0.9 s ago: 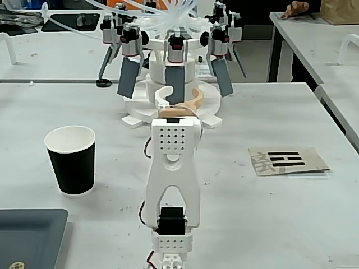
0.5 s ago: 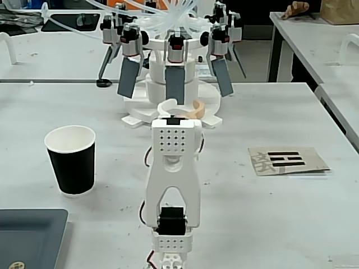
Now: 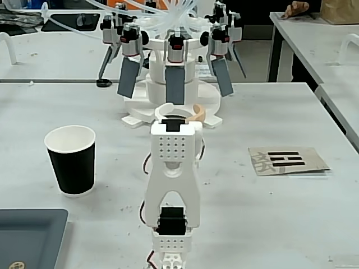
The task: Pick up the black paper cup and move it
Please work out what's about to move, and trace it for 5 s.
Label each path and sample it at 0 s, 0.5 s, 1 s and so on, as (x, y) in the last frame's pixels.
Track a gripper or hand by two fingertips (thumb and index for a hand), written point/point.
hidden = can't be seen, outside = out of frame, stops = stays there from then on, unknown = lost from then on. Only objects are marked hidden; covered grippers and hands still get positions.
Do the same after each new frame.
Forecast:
robot gripper: (171, 105)/(196, 106) (163, 117)/(196, 119) (149, 121)/(197, 122) (121, 116)/(186, 118) (83, 124)/(157, 114) (52, 138)/(127, 115) (45, 147)/(117, 121) (37, 155)/(108, 126) (28, 161)/(98, 131) (22, 163)/(89, 135) (32, 153)/(87, 137)
human hand: (292, 7)/(282, 17) (292, 7)/(282, 17) (293, 7)/(282, 17) (293, 7)/(286, 15) (288, 6)/(281, 8) (293, 5)/(286, 9) (293, 7)/(285, 13) (293, 7)/(285, 15) stops

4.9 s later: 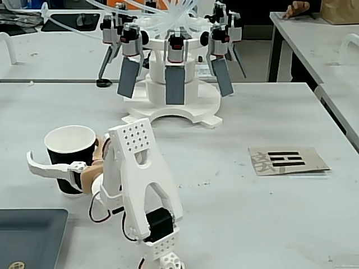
black paper cup: (71, 160) (71, 160) (75, 156) (81, 151) (89, 146) (106, 142) (124, 140) (144, 143) (161, 145) (169, 133) (177, 121)
robot gripper: (29, 154)/(87, 137) (45, 149)/(87, 137) (54, 145)/(87, 137) (59, 140)/(93, 132) (67, 135)/(102, 127) (84, 130)/(120, 123) (103, 126)/(140, 121) (126, 129)/(161, 125) (144, 129)/(179, 128) (153, 118)/(186, 117) (162, 107)/(194, 106)

